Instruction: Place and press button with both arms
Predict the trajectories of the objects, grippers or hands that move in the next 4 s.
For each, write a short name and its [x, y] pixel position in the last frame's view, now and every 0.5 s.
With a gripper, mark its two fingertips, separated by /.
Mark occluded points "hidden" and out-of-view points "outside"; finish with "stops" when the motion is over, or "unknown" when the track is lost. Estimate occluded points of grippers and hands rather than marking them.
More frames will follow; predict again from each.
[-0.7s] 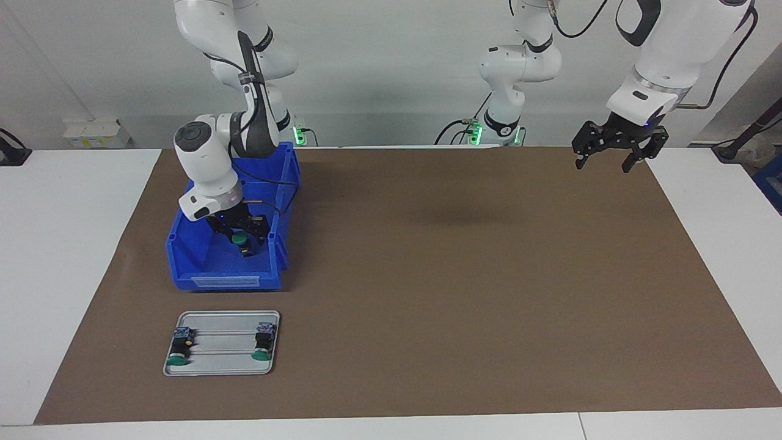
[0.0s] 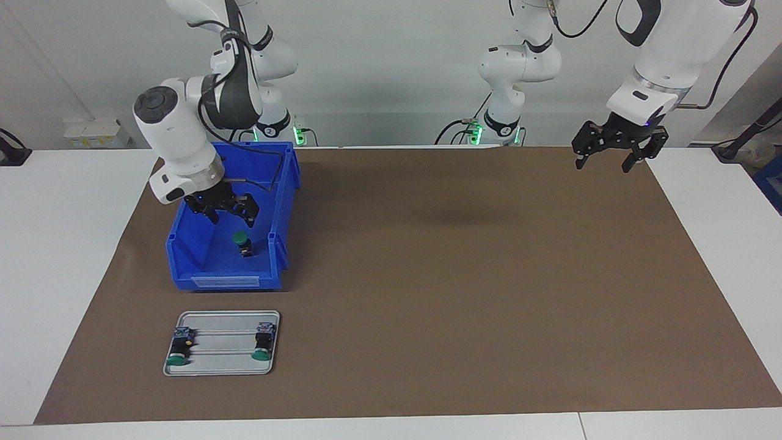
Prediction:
robot's right gripper: [217, 220]/[250, 223] [184, 189]/[223, 191] [150, 154]/[193, 156] [162, 162]/[206, 164] [167, 162]/[210, 164] [171, 161]/[214, 163] [167, 161]/[210, 163] stops

